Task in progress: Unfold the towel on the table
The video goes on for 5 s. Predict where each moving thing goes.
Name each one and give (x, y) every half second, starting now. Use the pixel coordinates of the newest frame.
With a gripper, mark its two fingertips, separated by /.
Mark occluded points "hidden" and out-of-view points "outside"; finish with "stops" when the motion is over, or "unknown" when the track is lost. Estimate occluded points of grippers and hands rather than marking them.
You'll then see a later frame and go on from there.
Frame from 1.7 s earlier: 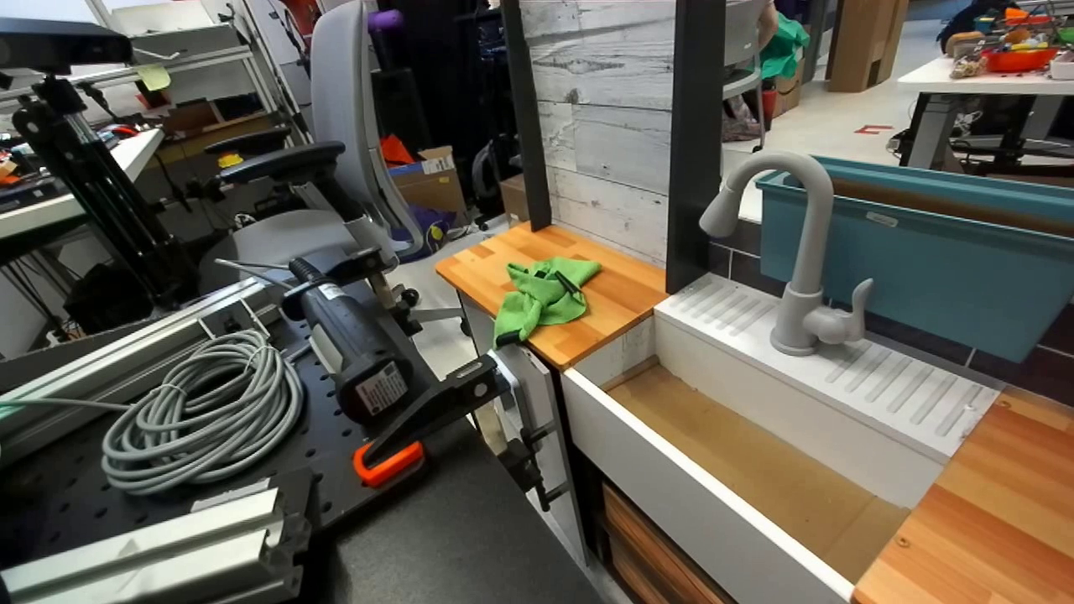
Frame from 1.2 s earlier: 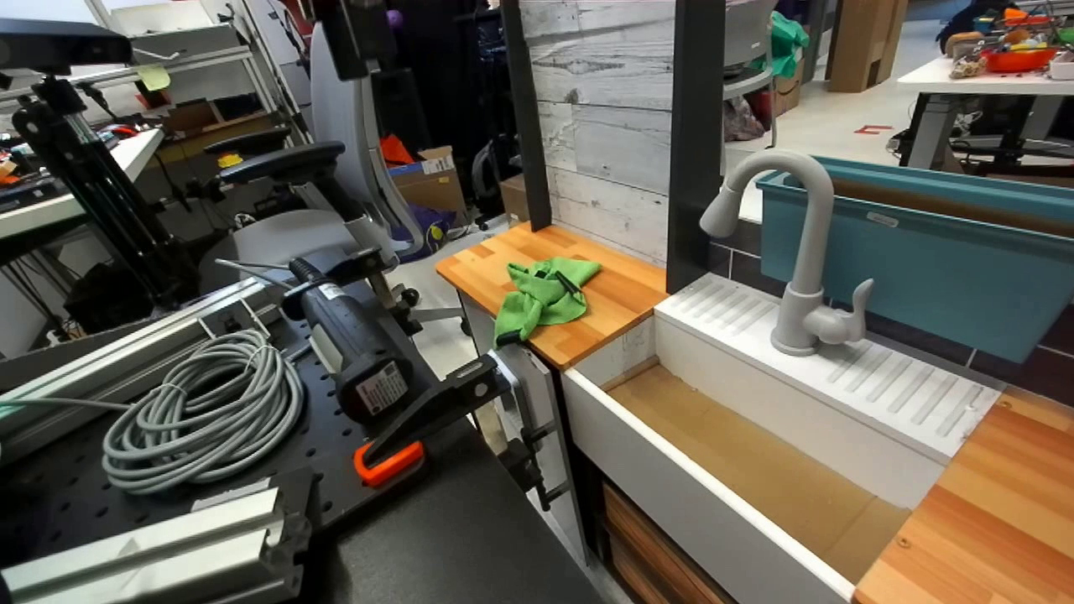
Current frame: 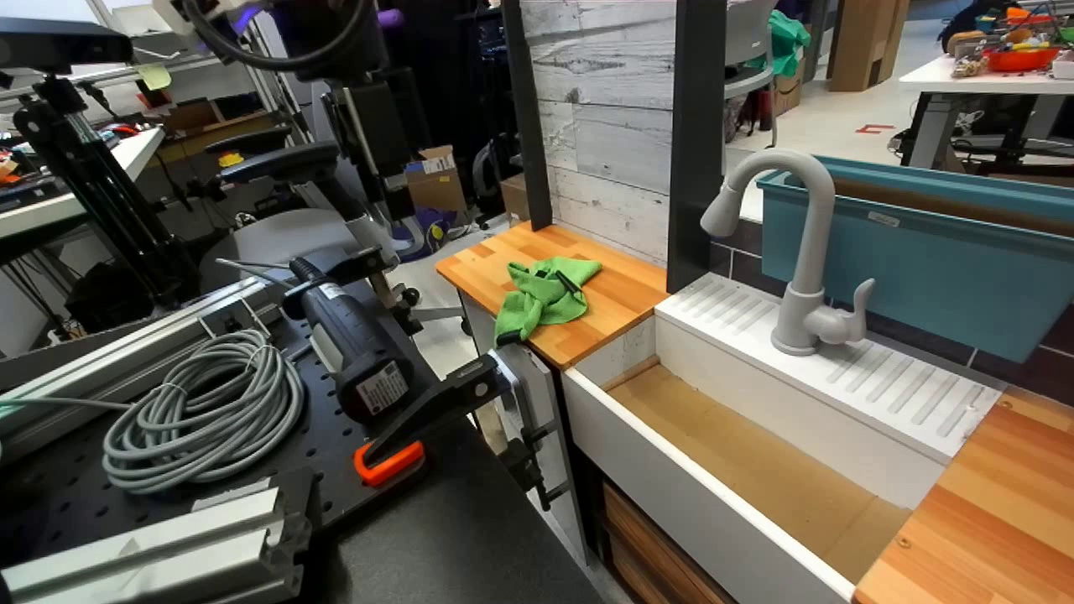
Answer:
gripper: (405, 215)/(381, 200) (405, 215)/(382, 200) (459, 157)/(427, 154) (533, 116)/(485, 122) (560, 206)/(505, 206) (606, 239)/(549, 241) (592, 257)/(533, 257) (587, 282)/(525, 284) (606, 270)/(544, 276) (617, 279)/(557, 285) (610, 287)/(573, 291)

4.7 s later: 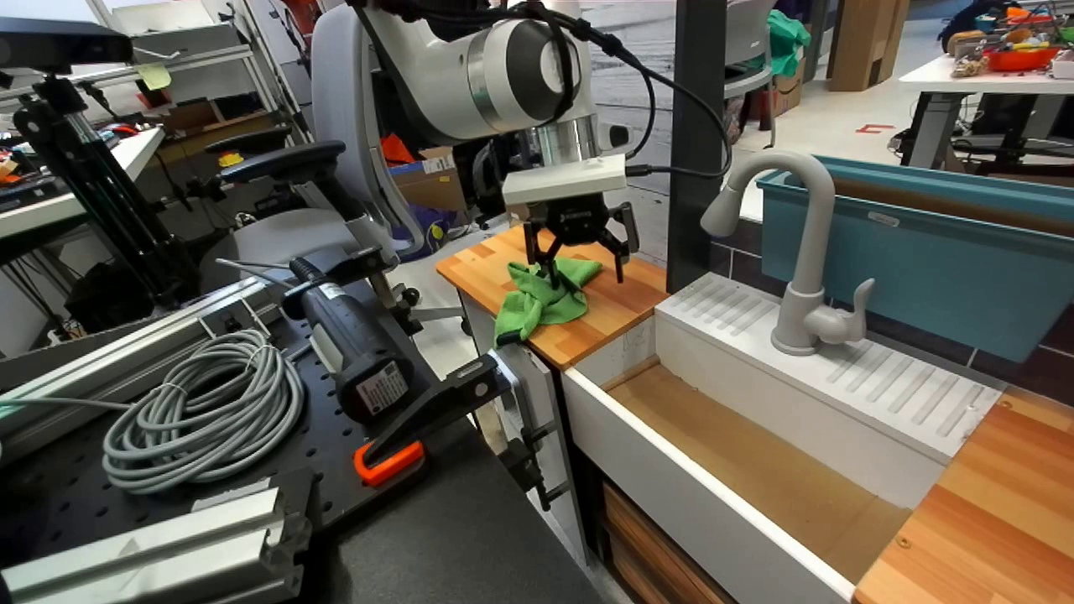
green towel: (545, 294) (548, 295) (546, 293) (544, 290) (524, 287) (477, 284) (477, 266) (505, 253) (520, 253) (529, 261) (540, 273)
gripper: (618, 280)/(559, 286) (606, 291)/(580, 294) (594, 302)/(592, 302) (591, 295)/(589, 295) (556, 262)/(554, 263) (475, 244)/(473, 244) (466, 220)/(464, 220) (513, 180)/(511, 180) (516, 178)/(514, 178) (531, 209)/(529, 209) (598, 268)/(596, 268)

